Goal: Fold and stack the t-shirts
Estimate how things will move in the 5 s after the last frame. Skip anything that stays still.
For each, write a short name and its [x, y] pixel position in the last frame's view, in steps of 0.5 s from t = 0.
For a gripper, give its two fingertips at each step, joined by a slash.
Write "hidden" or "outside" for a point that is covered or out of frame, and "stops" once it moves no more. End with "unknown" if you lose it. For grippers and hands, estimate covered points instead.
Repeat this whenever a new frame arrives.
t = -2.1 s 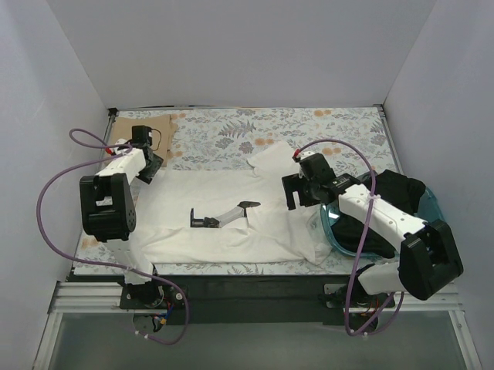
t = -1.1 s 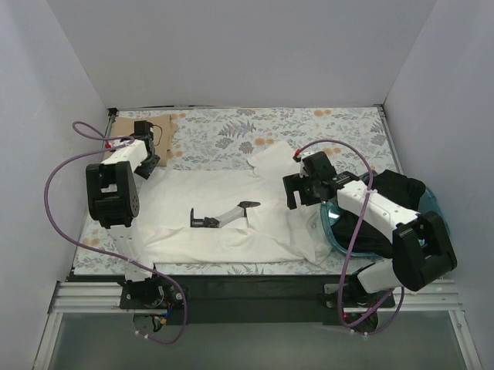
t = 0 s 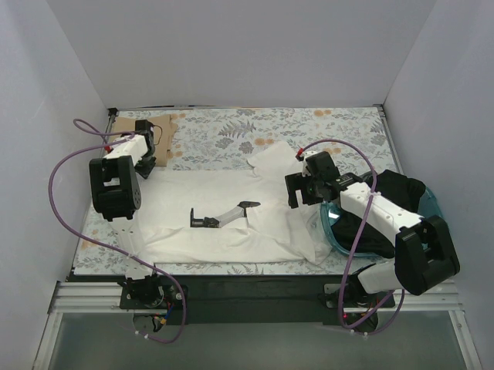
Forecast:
white t-shirt: [229, 211] [229, 211] [229, 211] [229, 211] [229, 211] [229, 211] [229, 214] [229, 220] [229, 226] stops
robot's left gripper: [145, 179]/[146, 177] [147, 183]/[148, 181] [145, 178]/[146, 177] [145, 178]/[146, 177] [144, 178]/[145, 177] [145, 181]/[145, 179] [143, 184]/[144, 182] [141, 190]/[142, 188] [140, 199]/[140, 197] [135, 199]/[135, 197] [134, 229]/[137, 211]
robot's right gripper: [290, 203]/[313, 197] [286, 188]/[309, 182] [281, 156]/[304, 152] [273, 139]/[294, 135] [275, 144]/[286, 142] [282, 149]/[282, 149] [285, 158]/[285, 158] [297, 176]/[297, 176] [306, 184]/[306, 184] [309, 194]/[309, 194] [302, 232]/[306, 230]

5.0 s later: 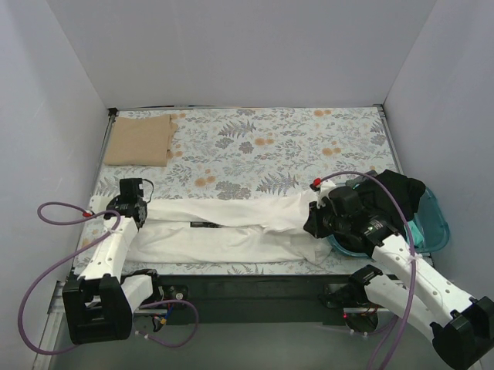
white t-shirt: [229, 230] [229, 230] [229, 230] [236, 221] [243, 211] [251, 202] stops
robot's left gripper: [136, 219]/[137, 212] [138, 213]/[142, 188] [167, 223]/[178, 201] [169, 224]/[180, 203] [207, 238]/[224, 220] [246, 249]/[270, 239] [253, 244]/[278, 234] [224, 251]/[253, 243] [213, 268]/[226, 264] [217, 272]/[219, 272] [221, 277]/[222, 277]
robot's right gripper: [304, 226]/[305, 226] [292, 241]/[311, 232] [280, 231]/[301, 226] [270, 210]/[292, 207] [249, 158]/[268, 153] [237, 138]/[255, 134] [238, 135]/[255, 130] [255, 126]/[275, 118] [274, 178]/[294, 173] [279, 193]/[298, 189] [271, 248]/[288, 234]

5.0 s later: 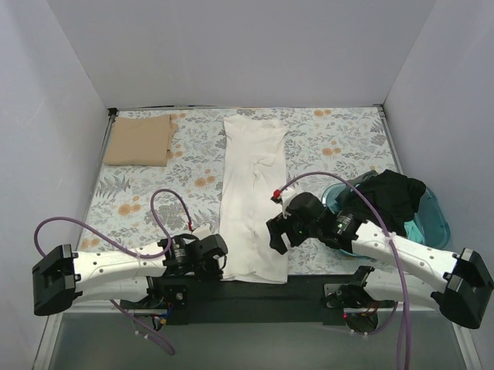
white t-shirt: [254, 200] [253, 202] [253, 202] [253, 199] [253, 183] [253, 174] [253, 171] stops
robot's left gripper: [220, 277]/[222, 277] [222, 282]/[223, 282] [222, 282]/[224, 282] [230, 264]/[232, 264] [230, 221]/[231, 220] [228, 186]/[229, 186] [227, 171]/[228, 171] [227, 171]/[228, 170] [217, 176]/[237, 165] [214, 209]/[234, 196] [217, 222]/[226, 215]
robot's right gripper: [270, 244]/[288, 230] [283, 292]/[295, 276] [288, 285]/[293, 280] [287, 265]/[287, 265] [284, 219]/[284, 219] [283, 190]/[283, 190] [284, 177]/[284, 177] [282, 176]/[282, 176] [271, 177]/[292, 172] [279, 204]/[300, 200] [278, 217]/[297, 214]

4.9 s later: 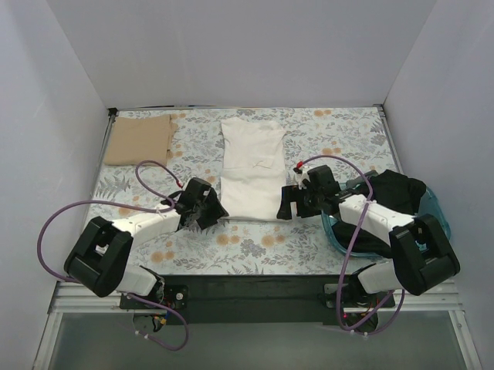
white t-shirt: [253, 170] [253, 170] [253, 170] [253, 183] [252, 192] [250, 190] [251, 181] [252, 175] [252, 172] stops
robot's left gripper: [217, 221]/[227, 214] [220, 219]/[225, 216] [224, 217]/[225, 216] [222, 230]/[223, 229] [219, 248]/[220, 247] [224, 210]/[225, 210] [217, 173]/[218, 172] [219, 150]/[220, 150] [219, 143]/[220, 142] [212, 146]/[226, 135] [212, 170]/[228, 159]
robot's right gripper: [278, 215]/[297, 212] [278, 218]/[294, 216] [281, 217]/[286, 217] [285, 228]/[285, 228] [286, 249]/[286, 249] [285, 212]/[285, 212] [286, 180]/[286, 180] [286, 159]/[286, 159] [281, 147]/[281, 147] [268, 143]/[285, 143] [279, 161]/[298, 160]

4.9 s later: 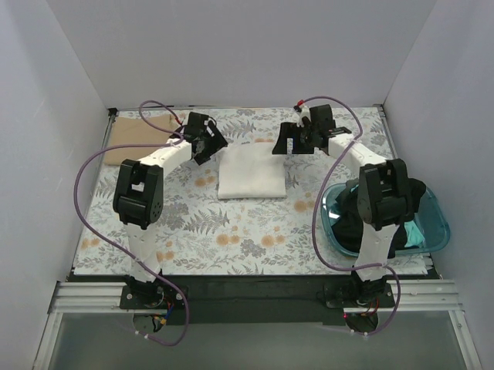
white t-shirt: [252, 170] [252, 170] [252, 170] [237, 166] [212, 158] [177, 142] [157, 131] [154, 128] [150, 124] [146, 131] [140, 136]
robot's left gripper: [210, 158]/[226, 146] [215, 177]/[232, 166] [223, 172]/[230, 169] [215, 165]/[217, 165] [180, 145]/[182, 145] [147, 119]/[149, 119] [142, 108]/[144, 108] [139, 99]/[141, 99] [134, 97]/[136, 97] [124, 118]/[126, 118] [103, 124]/[123, 120]
robot's right gripper: [273, 152]/[291, 152] [287, 176]/[306, 171] [292, 184]/[311, 180] [294, 187]/[314, 187] [302, 181]/[324, 181] stops

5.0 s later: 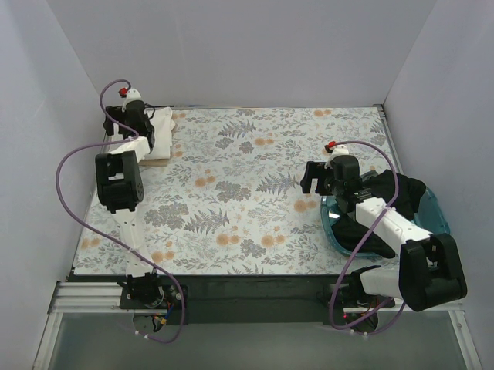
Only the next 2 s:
robot's left gripper: [105, 125]/[126, 121] [115, 112]/[138, 103] [205, 152]/[229, 142] [194, 207]/[218, 194] [184, 210]/[207, 195]
robot's right gripper: [302, 182]/[325, 182] [302, 182]/[325, 182] [303, 187]/[326, 185] [300, 191]/[322, 189] [297, 193]/[318, 191]

